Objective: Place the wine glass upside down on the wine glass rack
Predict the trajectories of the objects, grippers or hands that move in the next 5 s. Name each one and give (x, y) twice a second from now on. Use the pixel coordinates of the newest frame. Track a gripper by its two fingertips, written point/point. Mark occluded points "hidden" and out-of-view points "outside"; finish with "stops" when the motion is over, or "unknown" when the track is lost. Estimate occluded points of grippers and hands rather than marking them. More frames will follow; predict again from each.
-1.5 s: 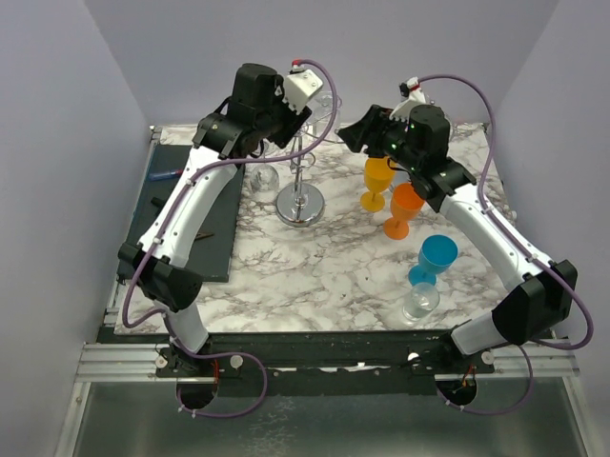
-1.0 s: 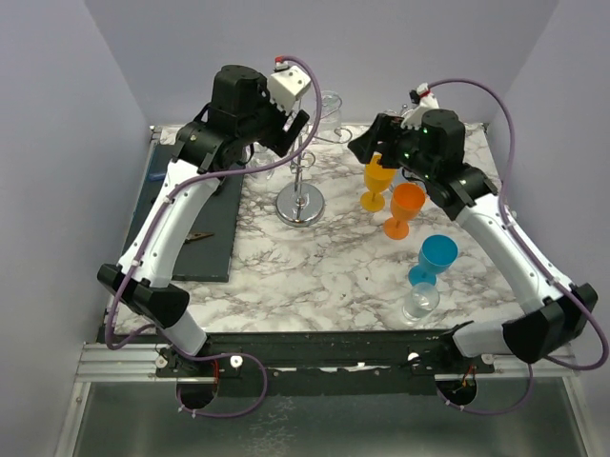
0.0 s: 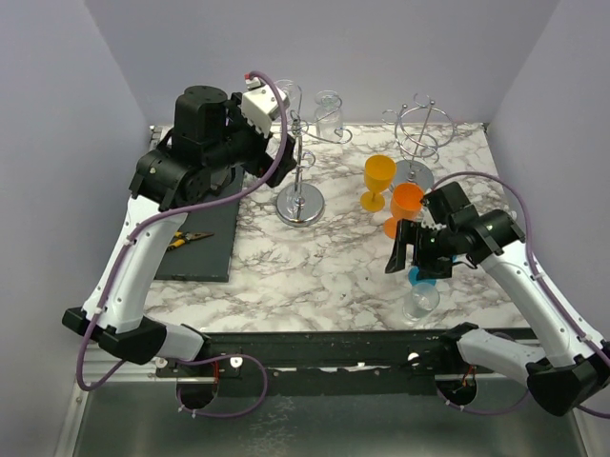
clear wine glass: (419, 304) (414, 299) (408, 294) (396, 279) (357, 223) (325, 185) (311, 177) (305, 175) (287, 195) (264, 224) (270, 226)
blue wine glass: (434, 259) (431, 253) (429, 247) (426, 243) stops
robot's left gripper: (266, 135)/(296, 162) (264, 139)/(294, 167) (262, 140)/(293, 169) (261, 142)/(291, 171) (262, 146)/(291, 175) (271, 179)/(297, 204) (277, 176)/(303, 199) (290, 184)/(295, 189) (277, 177)/(282, 184) (268, 183)/(269, 190) (268, 190)/(269, 195)
robot's right gripper: (387, 269)/(417, 277) (395, 290)/(422, 298) (388, 295)/(404, 299) (385, 287)/(386, 287) (357, 226)/(358, 226) (325, 178)/(326, 178) (312, 179)/(313, 179) (307, 184)/(308, 184) (306, 204)/(319, 193) (313, 213)/(329, 196) (297, 231)/(310, 217)

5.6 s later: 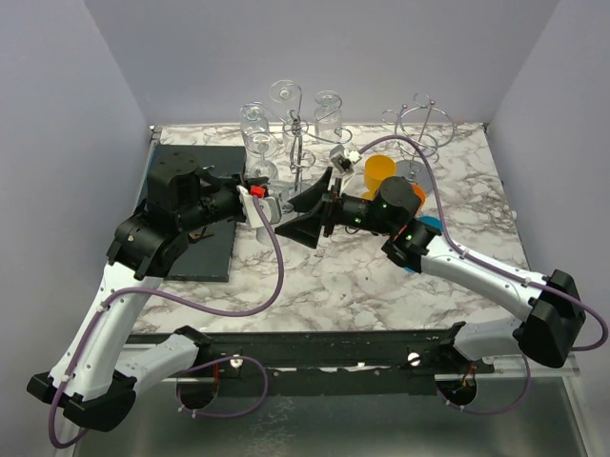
clear wine glass: (274, 218) (280, 210) (284, 207) (300, 207) (321, 184) (318, 174) (314, 166) (308, 163) (303, 165) (299, 167) (298, 169)
robot's left gripper: (269, 181)/(270, 185) (270, 179)/(271, 182) (268, 177)/(270, 182) (255, 160)/(270, 201) (246, 160)/(266, 204) (242, 163)/(264, 207) stops
robot's right gripper: (276, 229)/(283, 206) (266, 232)/(273, 212) (268, 229)/(272, 213) (286, 226)/(297, 205) (307, 201)/(323, 184) (307, 188)/(324, 171) (300, 178)/(317, 162) (295, 177)/(310, 160) (290, 180)/(305, 162) (286, 183)/(299, 164) (284, 187)/(297, 167)

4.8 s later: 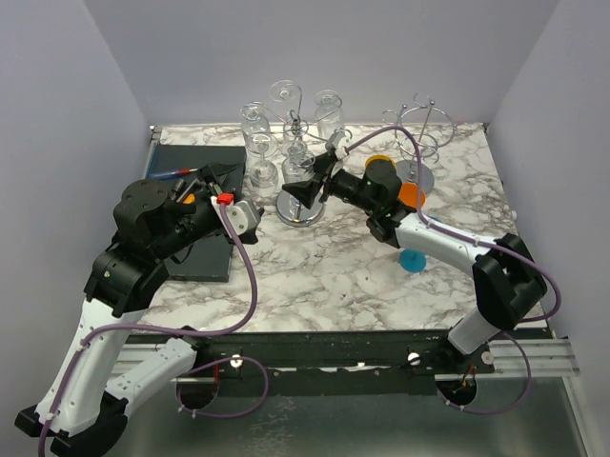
clear wine glass: (296, 169) (301, 171) (306, 174) stops
blue wine glass: (422, 243) (422, 243) (422, 243) (422, 243) (422, 243) (422, 243) (422, 243) (422, 243) (422, 243) (421, 243) (409, 220)
robot's left gripper: (244, 166)/(265, 209) (242, 166)/(264, 209) (243, 167)/(264, 210) (242, 168)/(264, 211) (243, 169)/(265, 211) (256, 135)/(285, 172) (262, 129)/(291, 158) (262, 128)/(291, 153) (256, 131)/(287, 157) stops
robot's right gripper: (284, 184)/(297, 164) (287, 189)/(300, 168) (292, 189)/(306, 170) (292, 191)/(312, 167) (304, 199)/(326, 175) (331, 162)/(360, 148) (356, 135)/(384, 134) (373, 152)/(400, 154) (391, 211)/(426, 217) (396, 229)/(421, 233) (404, 217)/(405, 217)

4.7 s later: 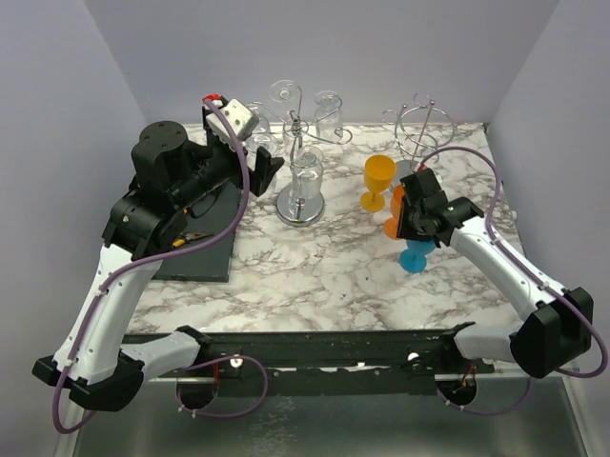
blue wine glass: (420, 244) (401, 204) (381, 165) (362, 128) (349, 134) (339, 155) (317, 183) (320, 197) (333, 193) (340, 197) (342, 186)
robot's left gripper: (253, 132)/(284, 159) (258, 136)/(287, 164) (284, 145)/(306, 176) (295, 138)/(319, 166) (304, 137)/(313, 147) (299, 127)/(300, 128) (285, 140)/(286, 143) (298, 156)/(299, 158) (317, 152)/(317, 154) (324, 154)/(324, 156) (320, 129)/(324, 169)
robot's right gripper: (401, 233)/(410, 234) (411, 194)/(411, 194) (404, 147)/(404, 147) (378, 124)/(378, 124) (366, 135)/(366, 135) (361, 175)/(373, 156) (372, 192)/(389, 170) (340, 198)/(344, 182) (337, 219)/(333, 199) (335, 230)/(331, 208) (332, 218)/(335, 199)

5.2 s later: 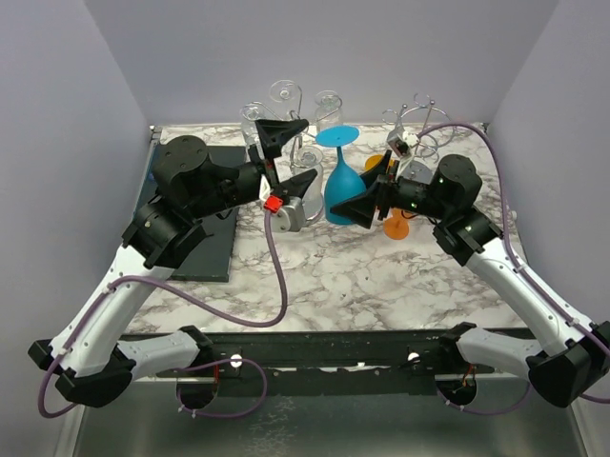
blue wine glass: (343, 178) (353, 168) (359, 160) (353, 154) (343, 153) (335, 156) (338, 163) (329, 164) (323, 155) (317, 147) (317, 144)
robot's left gripper: (309, 124)/(318, 171) (264, 120)/(289, 167) (256, 131)/(284, 175) (257, 134)/(284, 178) (260, 136)/(286, 181) stops
robot's right gripper: (333, 205)/(341, 187) (338, 190)/(357, 176) (342, 179)/(362, 168) (339, 172)/(358, 162) (329, 173)/(345, 161) (323, 178)/(338, 162) (328, 185)/(343, 168) (325, 189)/(342, 171) (326, 187)/(344, 168) (319, 166)/(342, 150) (309, 169)/(328, 151)

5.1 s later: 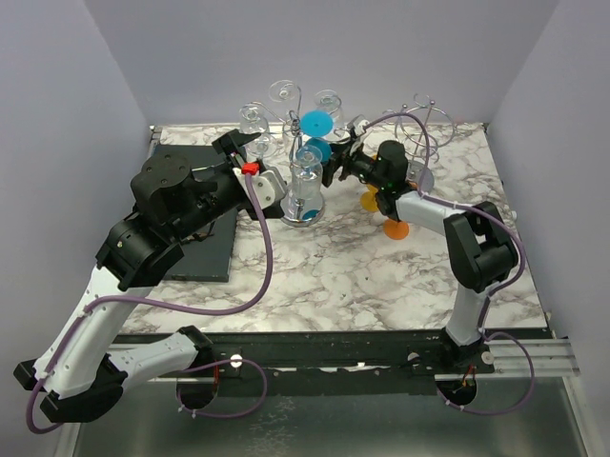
blue wine glass: (316, 144) (315, 146) (323, 150) (330, 153) (336, 156) (340, 158) stops
robot's right gripper: (307, 167)/(325, 147) (305, 166)/(320, 148) (311, 172)/(326, 153) (316, 171)/(332, 152) (322, 175)/(339, 158) (328, 175)/(346, 160) (330, 174)/(349, 162) (327, 175)/(350, 162) (337, 170)/(362, 155) (362, 145)/(394, 139) (385, 167)/(414, 169)

